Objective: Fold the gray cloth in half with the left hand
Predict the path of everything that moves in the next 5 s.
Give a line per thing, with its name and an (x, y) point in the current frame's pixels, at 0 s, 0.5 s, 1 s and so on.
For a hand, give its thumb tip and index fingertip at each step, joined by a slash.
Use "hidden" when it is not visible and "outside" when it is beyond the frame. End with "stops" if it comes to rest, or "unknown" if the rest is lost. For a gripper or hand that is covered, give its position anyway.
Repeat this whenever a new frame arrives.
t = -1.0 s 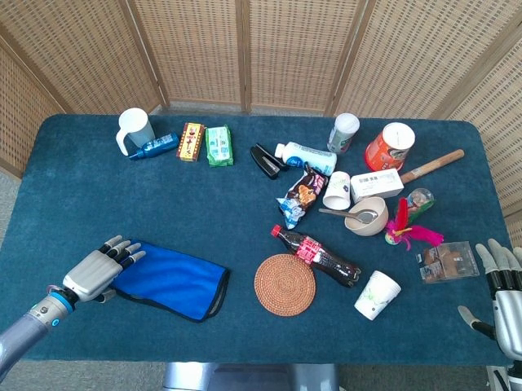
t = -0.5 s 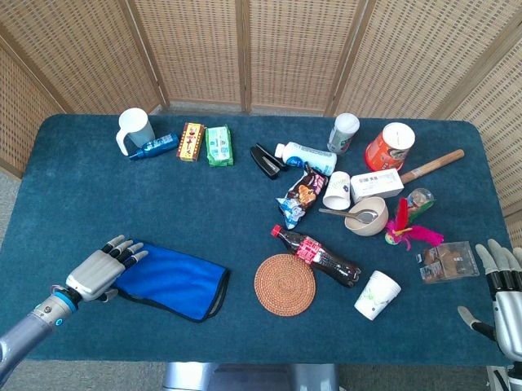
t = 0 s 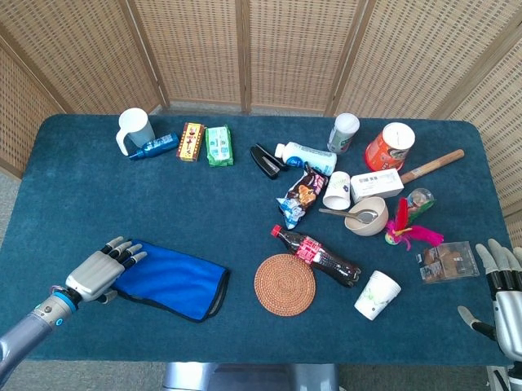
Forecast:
blue cloth with black trim: (167, 279) (167, 279) (167, 279) (167, 279) (167, 279) (167, 279) (167, 279) (167, 279) (167, 279) (167, 279) (158, 271)
left robot hand: (117, 292)/(147, 253) (118, 286)/(148, 245) (116, 291)/(145, 250) (116, 285)/(144, 244) (121, 267)/(139, 236) (126, 253)/(137, 231) (130, 250)/(140, 230) (133, 252)/(140, 238) (131, 249)/(136, 240) (132, 247)/(135, 240) (118, 239)/(120, 233)

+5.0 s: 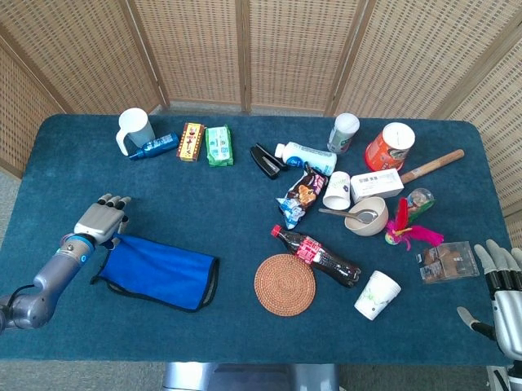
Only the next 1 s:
left robot hand: (118, 239)/(120, 233) (114, 236)/(127, 211) (110, 236)/(127, 195)

